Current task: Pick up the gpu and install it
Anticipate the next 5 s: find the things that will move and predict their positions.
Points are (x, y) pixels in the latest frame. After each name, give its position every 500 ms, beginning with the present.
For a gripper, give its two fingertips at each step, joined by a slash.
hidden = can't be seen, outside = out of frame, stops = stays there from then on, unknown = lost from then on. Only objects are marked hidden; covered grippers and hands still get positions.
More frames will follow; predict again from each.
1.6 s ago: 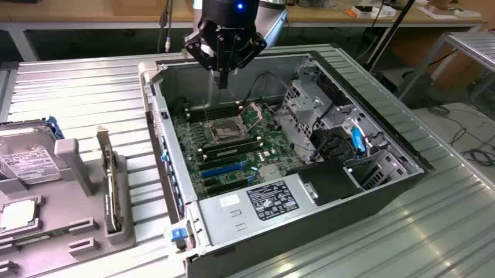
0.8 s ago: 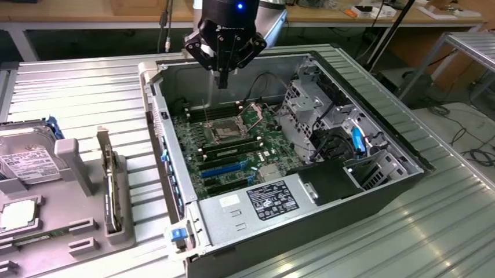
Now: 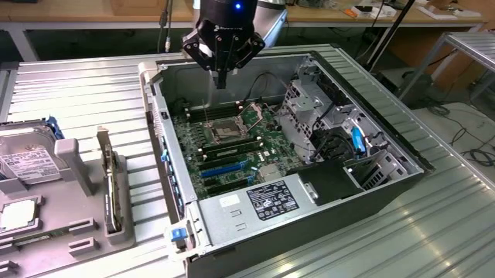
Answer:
gripper: (220, 84)/(220, 84) (218, 85)/(217, 85) (215, 85)/(214, 85) (212, 85)/(212, 85) (210, 85)/(210, 85) (207, 86)/(206, 86) (204, 86)/(204, 86) (201, 86)/(201, 86) (199, 87)/(198, 87) (196, 87)/(195, 87) (193, 87)/(193, 87)

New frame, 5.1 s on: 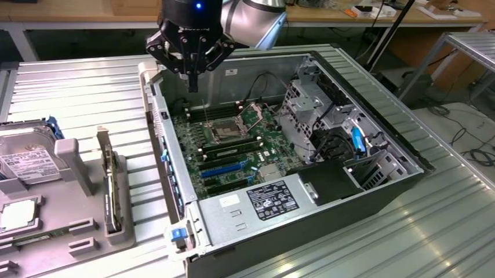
gripper: (193, 87)/(192, 87) (189, 88)/(189, 88) (186, 88)/(186, 88) (183, 89)/(183, 89) (179, 89)/(178, 89) (175, 89)/(175, 89) (171, 90)/(171, 90) (168, 90)/(167, 90) (163, 91)/(163, 91) (157, 92)/(156, 92) (152, 92)/(152, 92)

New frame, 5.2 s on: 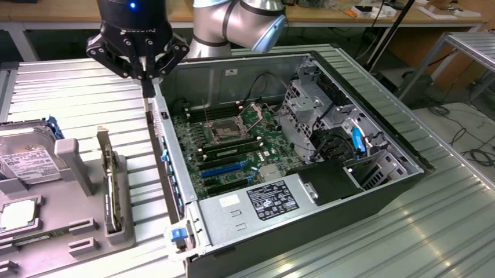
gripper: (150, 92)/(149, 92) (145, 93)/(145, 93) (141, 93)/(140, 93) (137, 94)/(136, 94) (131, 95)/(131, 95) (125, 95)/(125, 95) (120, 96)/(119, 96) (114, 97)/(113, 97) (106, 98)/(106, 98) (100, 98)/(99, 98) (90, 99)/(90, 99)

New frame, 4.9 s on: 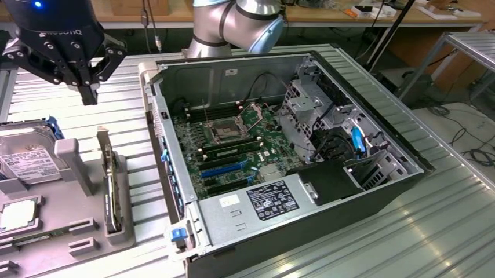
gripper: (92, 99)/(91, 99) (86, 100)/(85, 100) (84, 100)/(83, 100) (84, 100)/(83, 100) (84, 100)/(83, 100) (90, 100)/(77, 101) (96, 99)/(70, 101) (96, 99)/(70, 101) (96, 99)/(70, 101) (99, 101)/(67, 103) (100, 104)/(68, 107)

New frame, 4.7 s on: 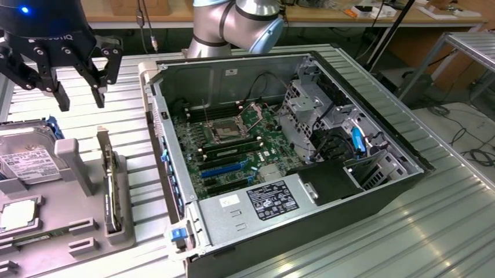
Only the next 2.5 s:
gripper: (100, 102)/(67, 105) (100, 104)/(68, 107) (100, 105)/(68, 108) (101, 109)/(69, 112) (102, 113)/(69, 116) (104, 118)/(70, 121)

